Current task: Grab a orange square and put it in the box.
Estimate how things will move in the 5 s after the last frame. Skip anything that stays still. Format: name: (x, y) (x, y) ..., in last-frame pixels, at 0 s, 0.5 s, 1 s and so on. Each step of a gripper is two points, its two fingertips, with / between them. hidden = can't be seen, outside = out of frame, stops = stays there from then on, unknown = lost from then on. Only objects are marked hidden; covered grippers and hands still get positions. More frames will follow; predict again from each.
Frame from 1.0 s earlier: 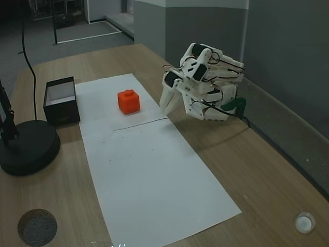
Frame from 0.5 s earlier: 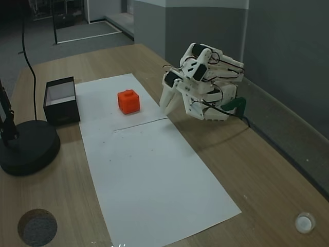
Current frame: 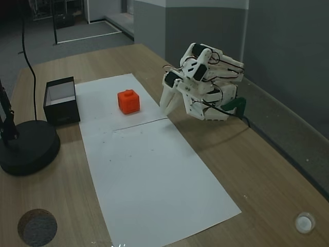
orange cube: (129, 102) (129, 102) (129, 102) (129, 102) (129, 102) (129, 102) (129, 102) (128, 101) (128, 101) (104, 65) (79, 50)
white robot gripper: (161, 112)/(165, 115) (139, 96)/(149, 106) (125, 58)/(139, 84) (126, 52)/(145, 82) (121, 55)/(144, 83) (112, 73)/(140, 92) (108, 84)/(138, 99) (112, 90)/(138, 101) (118, 95)/(138, 101) (98, 56)/(115, 64) (76, 38)/(91, 49)

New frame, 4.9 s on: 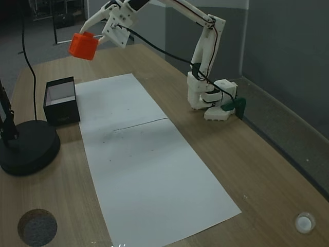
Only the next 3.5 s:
orange cube: (83, 46) (63, 66) (63, 73) (62, 99) (59, 108) stops
white robot gripper: (80, 34)/(96, 45) (58, 55)/(70, 65) (58, 63)/(69, 73) (54, 59)/(70, 73) (77, 52)/(80, 54) (107, 28)/(109, 30) (162, 35)/(164, 38) (154, 56)/(156, 59)

